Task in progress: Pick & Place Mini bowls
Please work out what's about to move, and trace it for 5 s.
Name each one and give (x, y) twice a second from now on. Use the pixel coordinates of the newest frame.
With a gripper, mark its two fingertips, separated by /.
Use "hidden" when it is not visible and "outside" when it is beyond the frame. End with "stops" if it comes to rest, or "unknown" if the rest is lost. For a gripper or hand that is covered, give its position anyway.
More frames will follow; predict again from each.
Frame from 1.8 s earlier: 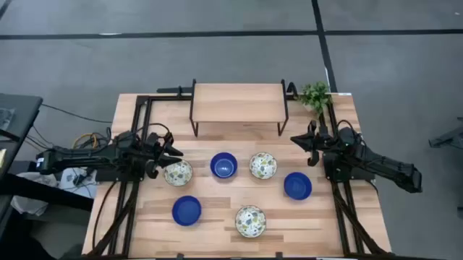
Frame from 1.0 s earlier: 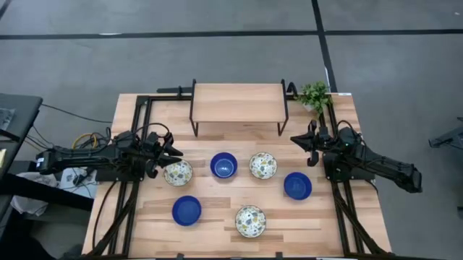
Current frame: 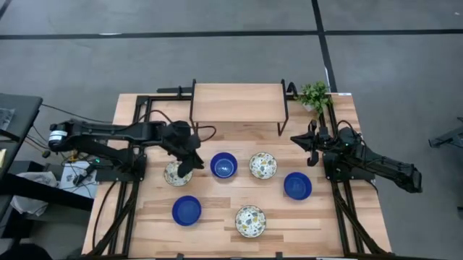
robot's left gripper: (203, 164)/(203, 168) (184, 174)/(186, 177) (190, 174)/(192, 177) (185, 185)/(187, 189) (170, 191)/(172, 195) (172, 188)/(172, 193) (175, 184)/(174, 189) (172, 184)/(170, 189) (174, 183)/(173, 188) (177, 181)/(175, 186) (178, 180)/(176, 185)

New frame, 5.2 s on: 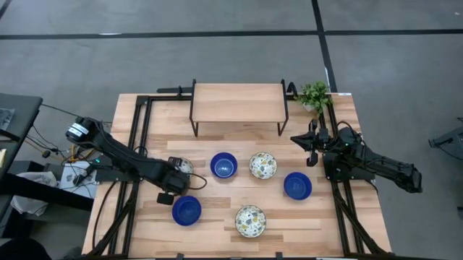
white patterned bowl: (179, 170) (179, 169) (185, 165) (198, 154) (210, 128) (219, 107) (220, 94) (218, 86) (216, 91) (213, 96) (212, 97)
robot's left gripper: (178, 180)/(176, 184) (178, 182)/(177, 182) (180, 181)/(180, 181) (195, 170)/(195, 170) (210, 143)/(210, 144) (219, 121)/(219, 121) (219, 101)/(219, 102) (212, 101)/(211, 102) (209, 106)/(209, 107) (208, 110)/(208, 110) (208, 110)/(208, 111)

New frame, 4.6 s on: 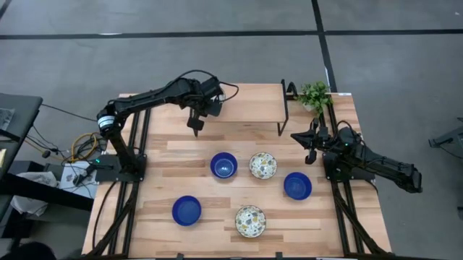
robot's left gripper: (208, 110)/(208, 111) (208, 109)/(208, 111) (209, 107)/(207, 112) (209, 103)/(206, 112) (210, 108)/(210, 119) (224, 114)/(224, 125) (232, 113)/(233, 123) (238, 123)/(239, 133) (228, 126)/(228, 136) (221, 135)/(222, 144) (218, 136)/(219, 145)
robot's right gripper: (290, 135)/(290, 135) (290, 135)/(290, 135) (290, 135)/(290, 135) (290, 135)/(290, 135) (290, 135)/(290, 135) (292, 132)/(292, 132) (297, 129)/(297, 129) (296, 131)/(296, 131) (296, 130)/(296, 130) (278, 142)/(278, 142) (263, 152)/(263, 152)

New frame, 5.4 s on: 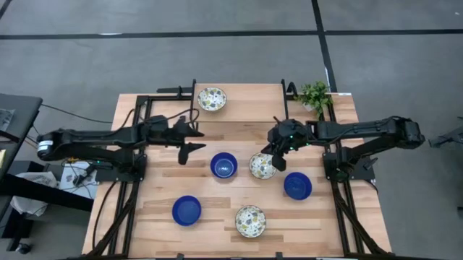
robot's left gripper: (205, 136)/(206, 145) (199, 140)/(199, 149) (194, 147)/(193, 156) (191, 149)/(189, 159) stops
robot's right gripper: (261, 152)/(261, 152) (269, 149)/(269, 149) (271, 152)/(272, 150) (267, 176)/(267, 170) (263, 182)/(262, 176) (263, 181)/(262, 175) (263, 180)/(262, 174) (264, 183)/(263, 177) (263, 184)/(262, 177) (262, 179)/(261, 176) (256, 174)/(256, 174)

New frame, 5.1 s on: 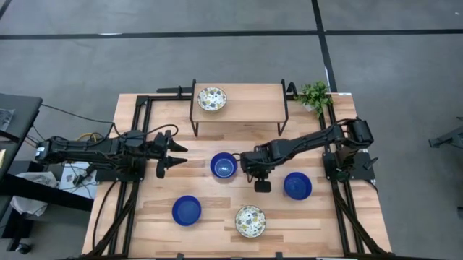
white patterned bowl: (256, 162) (249, 154) (232, 131) (221, 98) (212, 86) (211, 91) (211, 95) stops
robot's right gripper: (255, 174)/(255, 174) (247, 169)/(247, 169) (233, 146)/(233, 146) (222, 113)/(222, 113) (213, 101)/(213, 101) (212, 106)/(212, 106) stops

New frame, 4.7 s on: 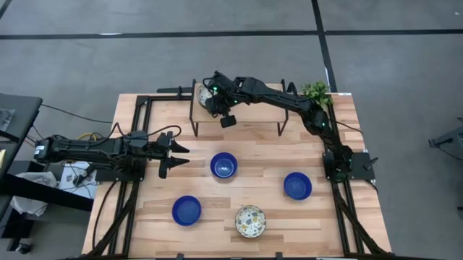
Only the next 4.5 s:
robot's right gripper: (212, 109)/(212, 108) (213, 109)/(212, 105) (214, 108)/(212, 103) (214, 108)/(211, 101) (214, 109)/(211, 101) (215, 108)/(213, 99) (217, 105)/(216, 98) (218, 102)/(217, 95) (217, 102)/(216, 96) (206, 100)/(205, 94)

